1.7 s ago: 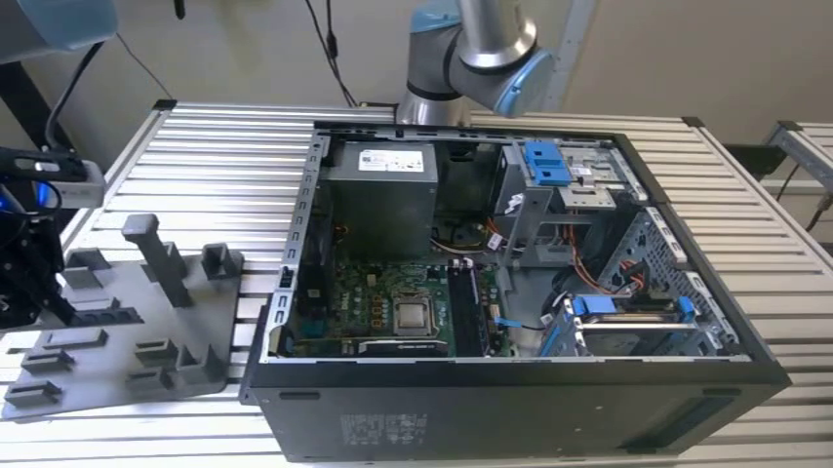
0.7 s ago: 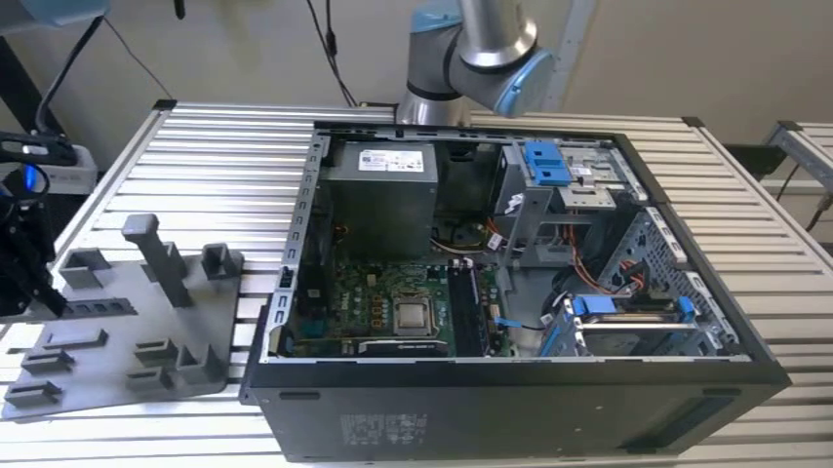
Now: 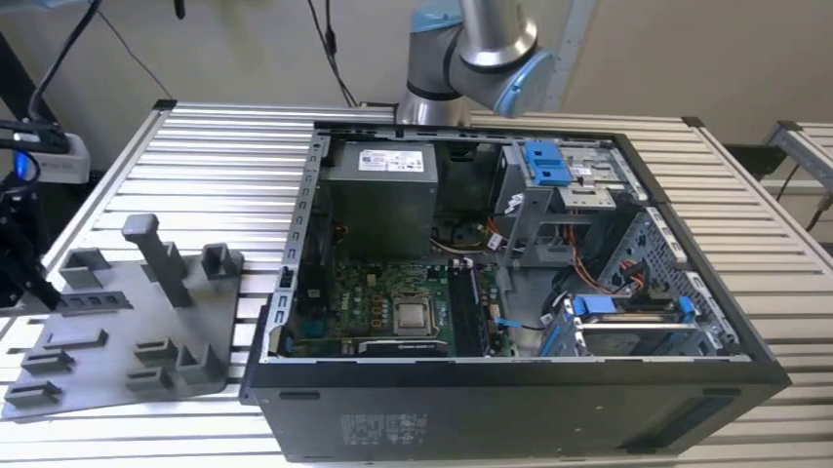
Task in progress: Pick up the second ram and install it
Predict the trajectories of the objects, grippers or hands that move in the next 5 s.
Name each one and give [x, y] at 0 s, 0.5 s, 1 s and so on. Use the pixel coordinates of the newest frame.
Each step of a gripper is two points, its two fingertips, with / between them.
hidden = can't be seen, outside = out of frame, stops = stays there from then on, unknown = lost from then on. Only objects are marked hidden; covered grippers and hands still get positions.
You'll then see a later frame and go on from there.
RAM stick: [55, 304] [51, 300] [48, 294] [44, 289] [41, 282] [39, 274] [36, 265] [33, 258] [31, 249] [28, 242] [26, 234]
gripper: [48, 310]/[46, 314] [44, 306]/[42, 310] [39, 301]/[37, 305] [33, 296]/[31, 300] [26, 289]/[24, 293] [19, 282]/[17, 286] [11, 274]/[8, 278] [3, 266]/[0, 270] outside outside outside

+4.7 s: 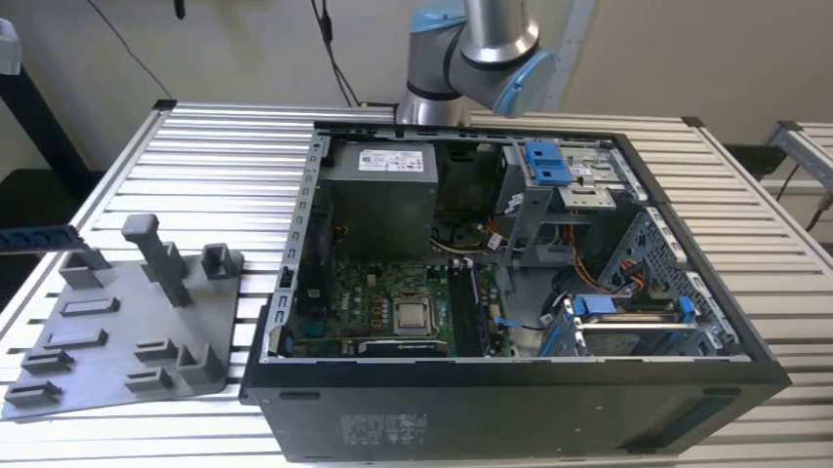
RAM stick: [27, 239] [25, 231] [24, 223] [22, 217] [21, 214] [19, 212] [20, 212] [24, 213] [28, 213] [33, 213] [37, 214]
gripper: outside outside outside outside outside outside outside outside outside outside [13, 220]/[10, 224]

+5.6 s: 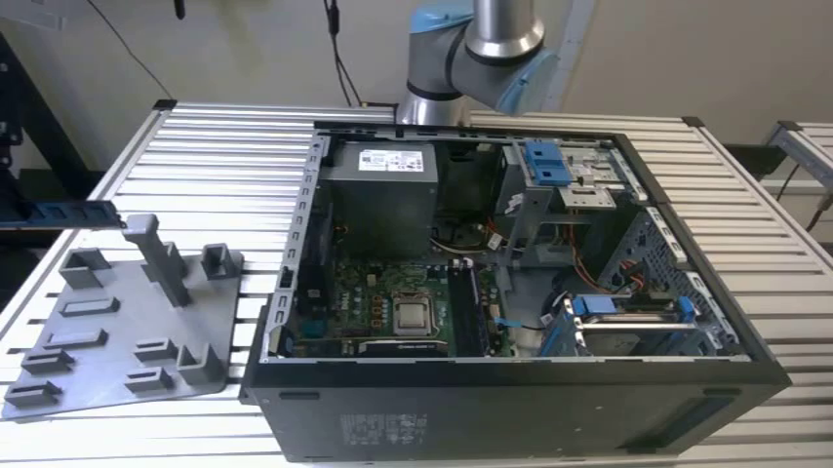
RAM stick: [40, 214] [46, 215] [55, 216] [71, 216] [94, 216] [120, 216] [144, 216] [168, 216] [192, 216] [218, 216] [246, 216]
gripper: [18, 220]/[15, 224] [26, 220]/[23, 224] [44, 220]/[41, 224] [66, 219]/[63, 223] [91, 219]/[88, 223] [116, 218]/[114, 222] [140, 218]/[138, 222] [163, 218]/[162, 222] [188, 217]/[186, 221] [213, 217]/[212, 221] [239, 217]/[237, 220]

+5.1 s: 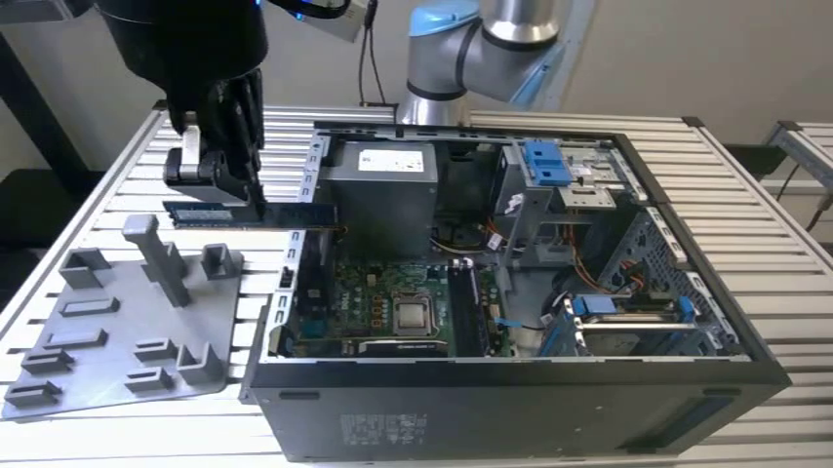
RAM stick: [251, 216] [280, 216] [307, 216] [334, 216] [361, 215] [388, 214] [415, 214] [442, 214] [471, 214] [499, 214] [519, 215]
gripper: [244, 216]/[243, 220] [270, 216]/[269, 220] [298, 216]/[297, 220] [326, 215]/[326, 219] [355, 215]/[355, 219] [384, 214]/[384, 218] [412, 214]/[412, 218] [439, 213]/[439, 217] [465, 213]/[466, 217] [491, 213]/[492, 216] [516, 212]/[517, 216]

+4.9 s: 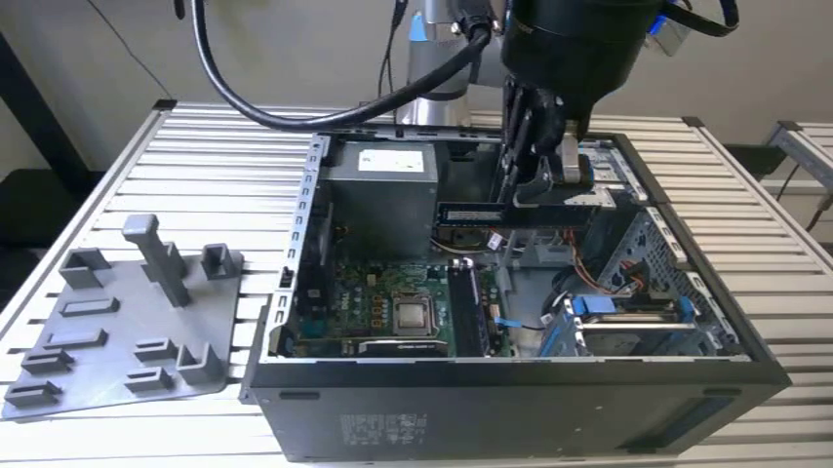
RAM stick: [517, 214] [526, 215] [530, 214] [529, 210] [527, 205] [525, 201] [523, 196] [520, 187] [516, 179] [513, 171] [509, 162]
gripper: [511, 212]/[512, 216] [525, 212]/[526, 216] [525, 211]/[526, 215] [524, 208]/[525, 212] [523, 207]/[524, 211] [521, 202]/[522, 205] [518, 193]/[519, 197] [515, 184]/[515, 187] [511, 176]/[512, 179] [508, 166]/[509, 169] [504, 158]/[505, 161]

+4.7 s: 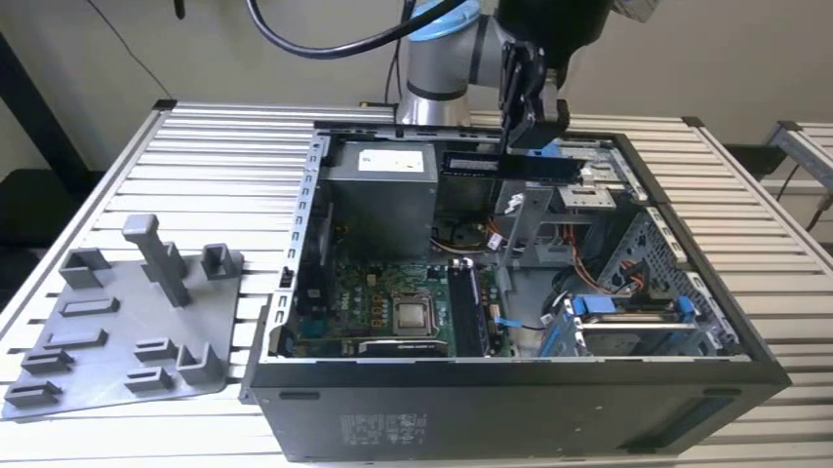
RAM stick: [512, 168] [508, 158] [505, 151] stops
gripper: [506, 162]/[507, 165] [503, 155]/[504, 158] [500, 147]/[500, 150] stops

